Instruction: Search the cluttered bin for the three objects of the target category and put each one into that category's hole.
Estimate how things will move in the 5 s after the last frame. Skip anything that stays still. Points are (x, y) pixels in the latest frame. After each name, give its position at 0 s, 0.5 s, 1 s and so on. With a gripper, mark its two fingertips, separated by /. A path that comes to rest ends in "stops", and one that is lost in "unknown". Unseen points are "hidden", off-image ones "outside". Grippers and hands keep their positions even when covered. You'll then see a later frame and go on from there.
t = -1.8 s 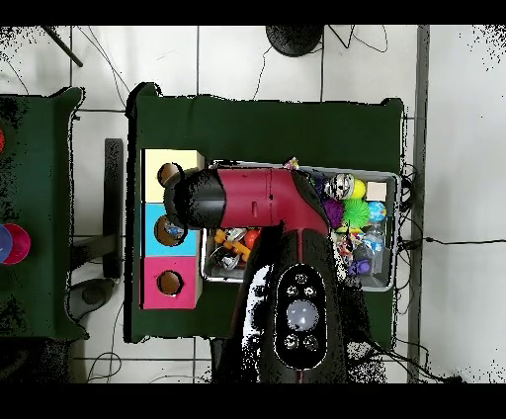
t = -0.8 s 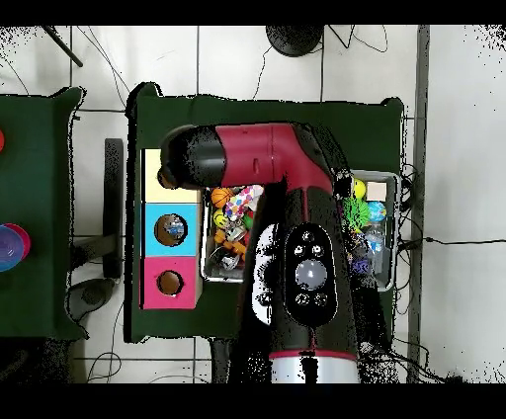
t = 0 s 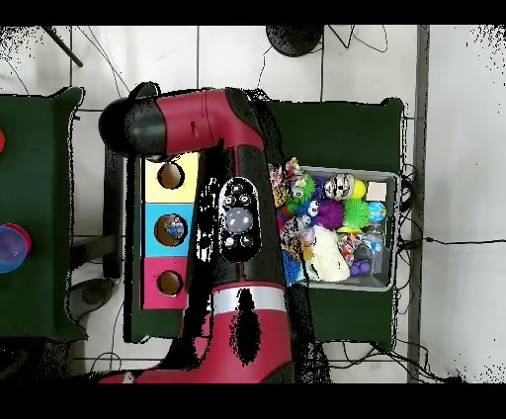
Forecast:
gripper: (190, 122)/(204, 131) (187, 120)/(201, 129) (193, 110)/(207, 120) (199, 98)/(214, 110) (218, 91)/(232, 105) (229, 105)/(243, 119) (236, 125)/(250, 139) (240, 155)/(253, 169) (235, 172)/(246, 185) (216, 168)/(227, 180) (206, 168)/(217, 180)

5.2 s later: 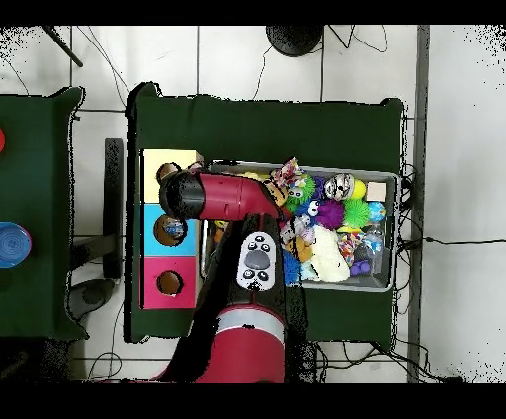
gripper: (208, 173)/(219, 184) (212, 177)/(223, 188) (214, 177)/(224, 188) (222, 178)/(232, 189) (228, 183)/(238, 194) (229, 176)/(239, 188) (229, 175)/(238, 186) (228, 174)/(237, 185) (230, 172)/(239, 184) (230, 172)/(239, 184) (230, 174)/(233, 177)

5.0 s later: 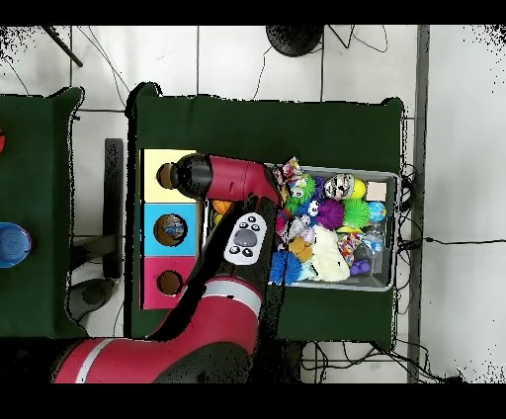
gripper: (230, 174)/(233, 177) (230, 173)/(230, 173) (229, 174)/(229, 174) (224, 175)/(229, 181) (221, 170)/(231, 182) (221, 170)/(231, 182) (221, 172)/(231, 183) (222, 179)/(231, 190) (222, 176)/(232, 188) (223, 175)/(233, 186) (227, 174)/(236, 185)

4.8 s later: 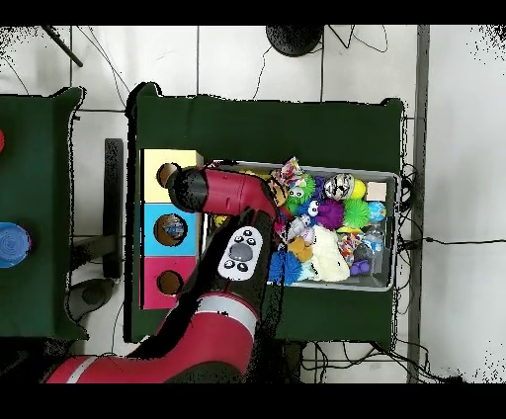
gripper: (225, 174)/(235, 186) (227, 173)/(237, 185) (230, 170)/(239, 182) (238, 173)/(248, 185) (242, 180)/(251, 193) (234, 187)/(243, 199) (231, 185)/(238, 197) (231, 184)/(237, 197) (229, 183)/(234, 196) (221, 169)/(226, 184) (202, 164)/(208, 178)

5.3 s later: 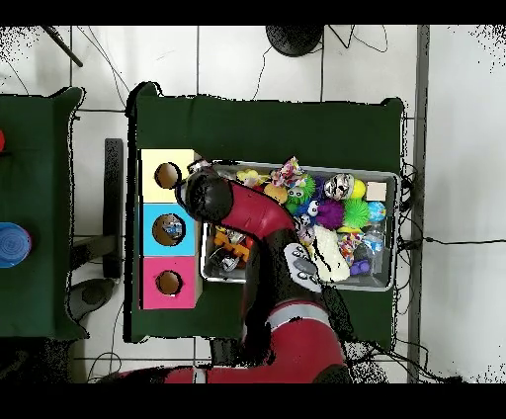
gripper: (203, 167)/(209, 180) (205, 169)/(213, 182) (211, 170)/(220, 184) (210, 168)/(217, 183) (210, 167)/(214, 184) (221, 164)/(225, 180) (222, 155)/(224, 172) (223, 154)/(223, 170) (217, 177)/(218, 192) (231, 183)/(231, 199) (255, 179)/(253, 194)

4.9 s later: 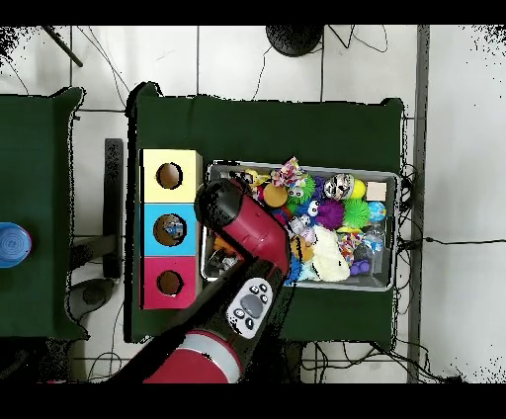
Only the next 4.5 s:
gripper: (247, 182)/(246, 198) (269, 176)/(266, 191) (257, 175)/(253, 189) (244, 179)/(240, 193) (225, 181)/(221, 196) (216, 184)/(214, 199) (216, 186)/(217, 201) (227, 186)/(230, 200) (251, 179)/(254, 193) (262, 175)/(264, 189)

